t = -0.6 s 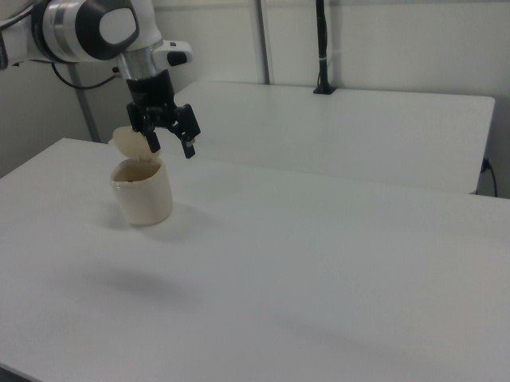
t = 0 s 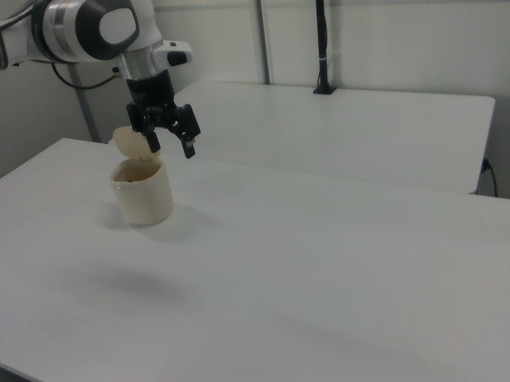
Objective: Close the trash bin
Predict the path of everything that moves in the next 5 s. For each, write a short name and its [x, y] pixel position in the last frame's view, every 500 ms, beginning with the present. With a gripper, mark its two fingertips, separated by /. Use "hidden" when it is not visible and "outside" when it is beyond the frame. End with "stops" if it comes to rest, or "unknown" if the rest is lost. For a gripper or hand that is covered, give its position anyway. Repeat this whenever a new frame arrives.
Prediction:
cream trash bin lid: [136, 143] [136, 143] [136, 143] [136, 143] [136, 143] [136, 143] [136, 146] [136, 155] [136, 165] [136, 169] [136, 169]
gripper: [191, 156]/[159, 151] [185, 159]/[168, 157] [177, 158]/[177, 157] [161, 121]/[161, 121] [142, 111]/[142, 111] [140, 117]/[140, 117] [141, 128]/[141, 128] [139, 148]/[139, 148] [140, 170]/[140, 170] stops

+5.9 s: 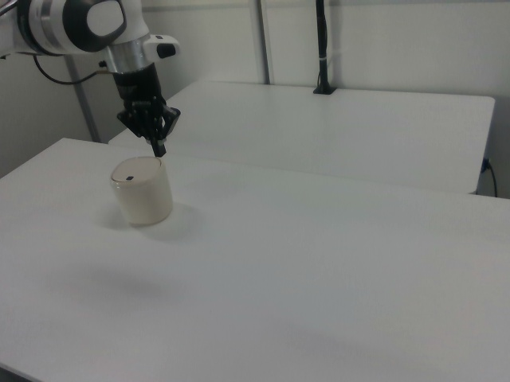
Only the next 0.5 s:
gripper: [163, 155]/[162, 155] [181, 157]/[153, 155]

